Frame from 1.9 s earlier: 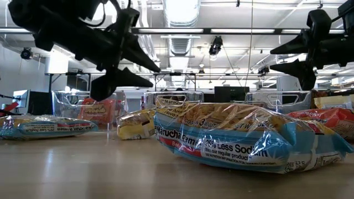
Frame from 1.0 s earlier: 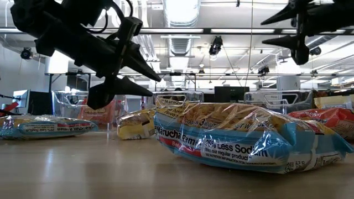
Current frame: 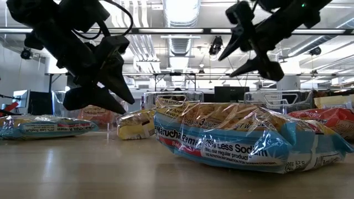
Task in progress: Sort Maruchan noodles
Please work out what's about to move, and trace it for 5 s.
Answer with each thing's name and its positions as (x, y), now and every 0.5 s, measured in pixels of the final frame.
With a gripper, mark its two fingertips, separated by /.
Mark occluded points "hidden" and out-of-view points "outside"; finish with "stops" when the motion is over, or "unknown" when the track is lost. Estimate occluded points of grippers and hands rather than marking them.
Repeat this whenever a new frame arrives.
yellow ramen packet: (145, 123) (145, 123) (145, 121) (146, 119) (143, 114) (144, 115) (143, 114) (139, 111) (141, 111) (141, 111) (144, 111)
robot's left gripper: (124, 113)/(131, 104) (111, 124)/(119, 118) (123, 107)/(128, 102) (121, 125)/(126, 122) (119, 129)/(124, 127) (122, 127)/(127, 126) (122, 127)/(127, 126) (122, 128)/(127, 126) (129, 123)/(134, 120) (129, 122)/(135, 119) (131, 121)/(137, 118)
robot's right gripper: (218, 61)/(228, 76) (185, 67)/(193, 85) (167, 71)/(176, 89) (164, 78)/(174, 95) (160, 75)/(168, 92) (162, 82)/(172, 97) (156, 99)/(168, 113) (141, 94)/(153, 109) (143, 98)/(156, 113) (145, 100)/(157, 113) (149, 105)/(158, 114)

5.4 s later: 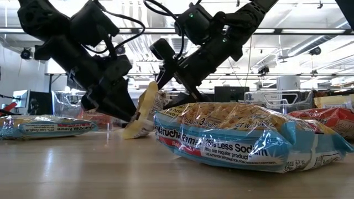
yellow ramen packet: (147, 111) (147, 108) (157, 107) (159, 107) (163, 107) (166, 107) (168, 107) (168, 107) (167, 102) (171, 80) (179, 68)
robot's left gripper: (132, 121)/(138, 117) (134, 126)/(139, 122) (141, 125)/(146, 121) (143, 124)/(146, 121) (149, 117)/(152, 115) (155, 114)/(158, 112) (158, 114)/(161, 112) (157, 115)/(161, 113) (153, 94)/(156, 91) (146, 73)/(149, 69) (145, 72)/(147, 68)
robot's right gripper: (148, 101)/(159, 114) (146, 87)/(158, 103) (152, 96)/(165, 111) (154, 79)/(167, 94) (158, 85)/(171, 100) (160, 93)/(174, 106) (162, 102)/(176, 114) (165, 106)/(173, 113) (164, 98)/(171, 106) (168, 77)/(174, 84) (182, 54)/(186, 59)

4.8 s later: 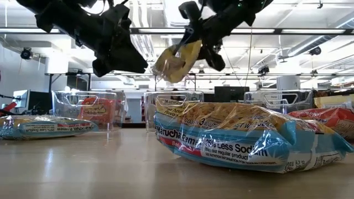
yellow ramen packet: (177, 62) (181, 78) (185, 94) (175, 105) (174, 109) (177, 108) (179, 107) (179, 108) (178, 110) stops
robot's right gripper: (175, 55)/(179, 62) (188, 69)/(191, 71) (185, 92)/(186, 91) (175, 104)/(175, 102) (177, 107)/(178, 106) (183, 103)/(183, 102) (181, 102)/(180, 101) (182, 104)/(181, 104) (180, 108)/(179, 107) (180, 105)/(180, 103) (175, 87)/(177, 86)

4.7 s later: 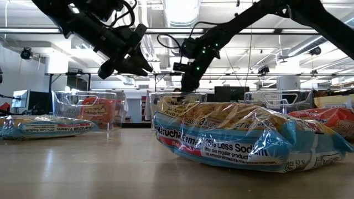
robot's left gripper: (148, 75)/(151, 71) (148, 75)/(151, 71) (149, 77)/(152, 73) (147, 82)/(150, 78) (171, 96)/(174, 90) (191, 107)/(195, 101) (188, 119)/(192, 115) (180, 126)/(185, 122) (174, 132)/(179, 128) stops
robot's right gripper: (179, 100)/(179, 98) (176, 80)/(178, 82) (190, 70)/(191, 76) (203, 64)/(206, 70) (219, 96)/(226, 102) (234, 113)/(241, 118) (229, 111)/(236, 116) (221, 103)/(229, 110) (215, 97)/(227, 108) (199, 107)/(212, 119) (195, 111)/(206, 121)

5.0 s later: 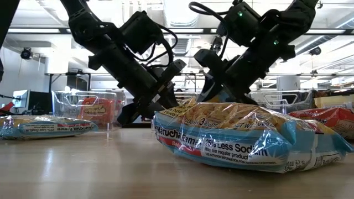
blue ramen packet: (207, 113) (211, 108) (233, 73) (248, 62) (265, 81) (264, 103) (262, 112) stops
clear plastic bin: (278, 111) (278, 111) (278, 111) (278, 111) (278, 111) (277, 111) (272, 111) (269, 111) stops
robot's left gripper: (174, 133)/(179, 129) (178, 107)/(182, 102) (175, 81)/(179, 76) (175, 82)/(178, 77) (173, 83)/(176, 78) (177, 78)/(181, 74) stops
robot's right gripper: (195, 111)/(206, 121) (205, 107)/(212, 115) (240, 63)/(243, 71) (258, 59)/(261, 61) (272, 73)/(274, 74) (265, 103)/(266, 103) (262, 110)/(264, 110) (261, 109)/(264, 109) (260, 91)/(265, 91) (248, 58)/(254, 65) (281, 62)/(291, 71)

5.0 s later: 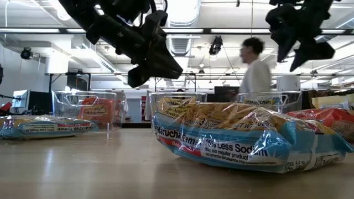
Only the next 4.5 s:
yellow chicken ramen packet: (340, 106) (340, 106) (340, 106) (328, 112) (316, 118) (316, 119) (316, 119) (313, 119) (309, 120) (305, 121)
robot's left gripper: (178, 77)/(181, 72) (184, 67)/(187, 62) (190, 55)/(192, 49) (190, 53)/(193, 46) (190, 51)/(193, 37) (198, 71)/(204, 55) (248, 74)/(255, 56) (254, 89)/(262, 72) (265, 96)/(273, 79) (258, 106)/(268, 90)
robot's right gripper: (281, 62)/(291, 71) outside outside outside (305, 107)/(308, 115) (299, 72)/(307, 85) outside outside outside (351, 145)/(352, 140)

